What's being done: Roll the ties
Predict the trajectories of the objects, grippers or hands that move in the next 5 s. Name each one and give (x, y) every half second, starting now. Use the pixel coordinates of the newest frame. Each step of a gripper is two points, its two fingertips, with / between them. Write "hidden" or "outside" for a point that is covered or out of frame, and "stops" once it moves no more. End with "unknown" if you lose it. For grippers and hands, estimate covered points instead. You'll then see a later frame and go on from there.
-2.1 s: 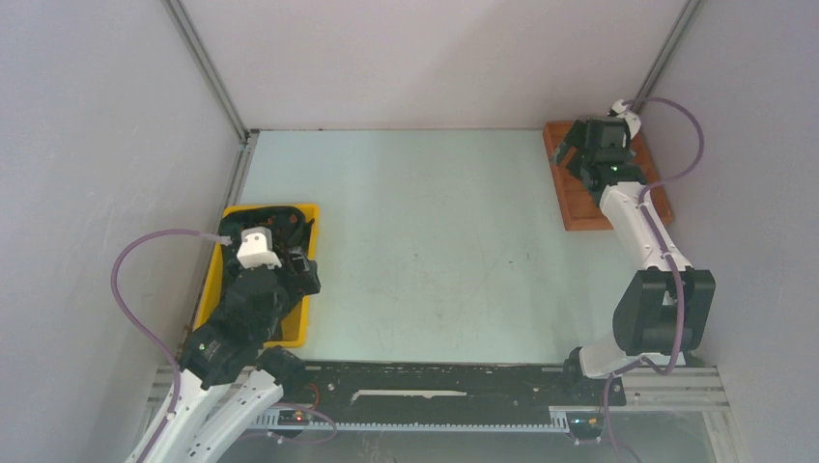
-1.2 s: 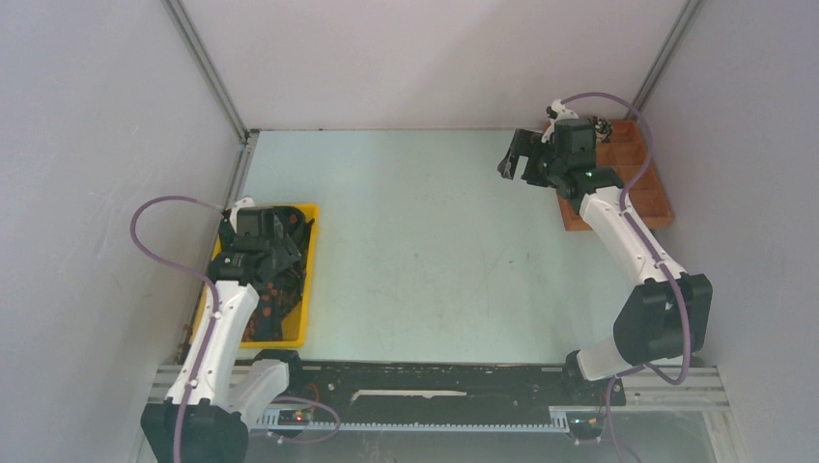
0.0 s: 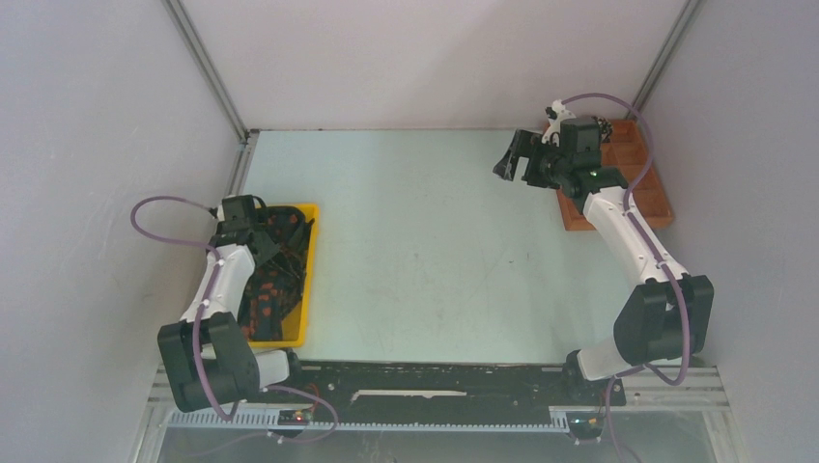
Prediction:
brown patterned tie: (284, 256) (281, 255) (266, 246) (274, 212) (300, 192) (349, 181) (406, 153) (443, 154) (447, 230) (445, 225) (435, 224)
robot's left gripper: (262, 258)/(268, 253) (262, 253)/(262, 253) (245, 214)/(245, 214) (249, 172)/(249, 172) (285, 158)/(285, 158) (355, 138)/(355, 138) (420, 101)/(420, 101) (464, 111)/(464, 111) (444, 236)/(444, 236) (444, 166)/(444, 166) (384, 195)/(400, 184)
robot's right gripper: (496, 169)/(527, 175) (495, 170)/(526, 175) (494, 170)/(524, 176) (492, 171)/(522, 176) (485, 172)/(514, 176) (479, 173)/(506, 174) (485, 172)/(513, 173) (502, 166)/(534, 170) (510, 163)/(539, 170) (501, 166)/(529, 172) (494, 170)/(520, 177)

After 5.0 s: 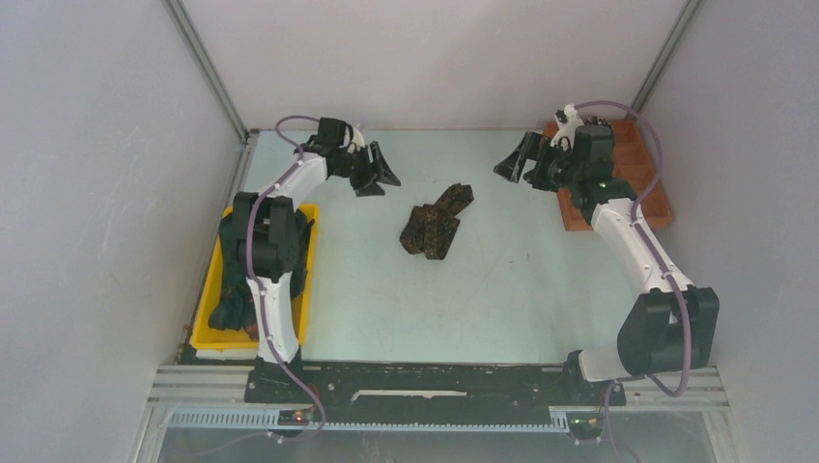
brown patterned tie: (435, 224) (435, 224) (435, 224) (435, 224) (435, 224) (435, 224) (433, 225) (422, 232) (402, 246) (398, 256) (398, 256)
robot's left gripper: (387, 192)/(401, 183) (365, 203)/(390, 196) (378, 274)/(405, 272) (410, 271)/(436, 270) (424, 259)/(448, 258) (429, 253)/(439, 253) (423, 255)/(423, 255) (390, 265)/(390, 265) (358, 285)/(365, 288) (335, 291)/(368, 302) (317, 276)/(353, 285)
robot's right gripper: (495, 169)/(522, 175) (476, 181)/(502, 186) (471, 190)/(497, 194) (472, 190)/(497, 195) (472, 191)/(498, 195) (471, 191)/(497, 195) (472, 191)/(497, 195) (472, 190)/(498, 195) (461, 198)/(488, 201) (448, 216)/(479, 220) (428, 214)/(454, 214)

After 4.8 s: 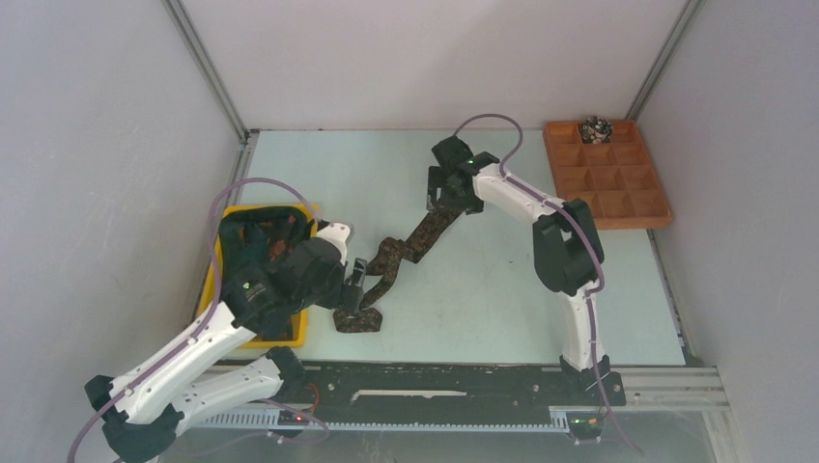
brown patterned tie: (398, 256) (398, 256) (401, 256) (412, 253) (430, 243) (437, 240) (438, 238) (439, 237) (451, 224) stops
robot's left gripper: (327, 282)/(361, 293) (306, 271)/(344, 277) (299, 271)/(336, 275) (296, 270)/(335, 273) (295, 269)/(333, 272) (295, 269)/(334, 272) (296, 269)/(335, 272) (296, 269)/(335, 271) (298, 269)/(337, 272) (338, 292)/(375, 293) (372, 304)/(405, 306)
robot's right gripper: (435, 210)/(466, 212) (436, 221)/(448, 220) (447, 221)/(454, 221) (471, 209)/(476, 210) (493, 197)/(499, 198) (501, 198)/(512, 200) (499, 196)/(504, 198) (504, 195)/(504, 195) (514, 178)/(514, 178) (507, 155)/(523, 159) (489, 163)/(507, 167)

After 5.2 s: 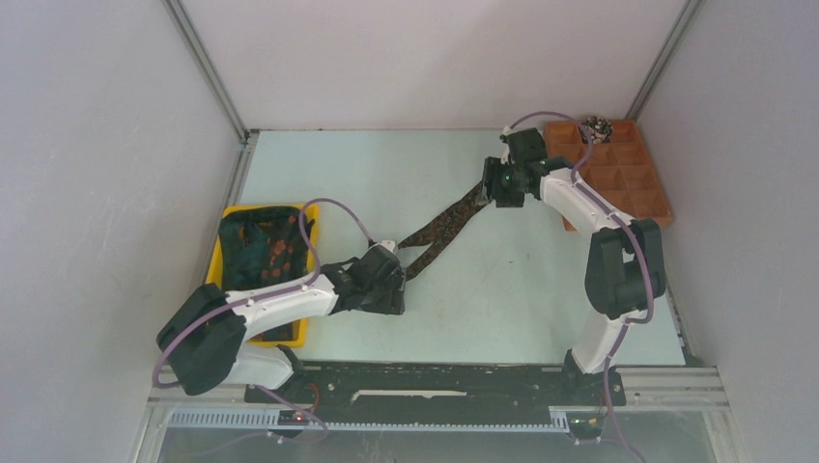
robot's left gripper: (380, 305)/(403, 307) (387, 287)/(387, 287) (354, 287)/(359, 287) (334, 286)/(364, 288) (372, 286)/(390, 285) (389, 305)/(402, 305) (390, 300)/(401, 300) (379, 285)/(395, 285) (381, 261)/(392, 260) (396, 264)/(404, 264) (403, 266)/(410, 266)
robot's right gripper: (479, 201)/(496, 204) (475, 215)/(491, 217) (476, 214)/(493, 216) (470, 213)/(486, 215) (417, 210)/(426, 210) (411, 238)/(413, 238) (430, 249)/(431, 249) (429, 240)/(431, 240) (435, 284)/(436, 284) (420, 280)/(420, 280) (414, 276)/(414, 276)

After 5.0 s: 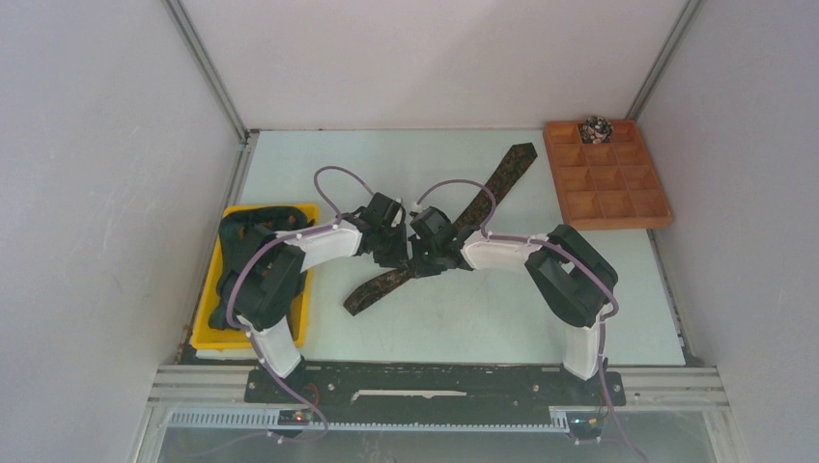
robot's left gripper: (403, 266)/(410, 266) (383, 256)/(399, 254) (323, 264)/(355, 249) (324, 297)/(340, 279) (333, 311)/(344, 298) (340, 316)/(349, 306) (346, 311)/(354, 303) (353, 307)/(353, 307) (349, 303)/(349, 303) stops
robot's right gripper: (414, 276)/(414, 276) (423, 282)/(423, 282) (409, 263)/(424, 260) (411, 254)/(425, 251) (418, 251)/(430, 249) (424, 256)/(436, 254) (425, 256)/(436, 254) (424, 255)/(436, 253) (405, 265)/(414, 263) (359, 295)/(362, 294) (364, 302)/(365, 302)

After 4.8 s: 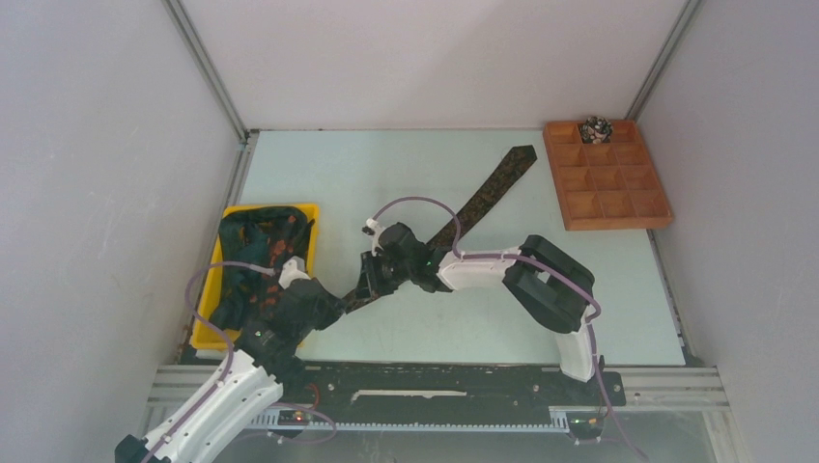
robot's right gripper: (354, 297)/(356, 297) (368, 301)/(369, 301) (371, 274)/(372, 274) (392, 267)/(393, 267) (400, 258)/(401, 258) (363, 284)/(365, 283) (355, 298)/(357, 297) (355, 303)/(357, 303) (352, 307)/(353, 306) (351, 308)/(352, 308) (356, 303)/(358, 302)

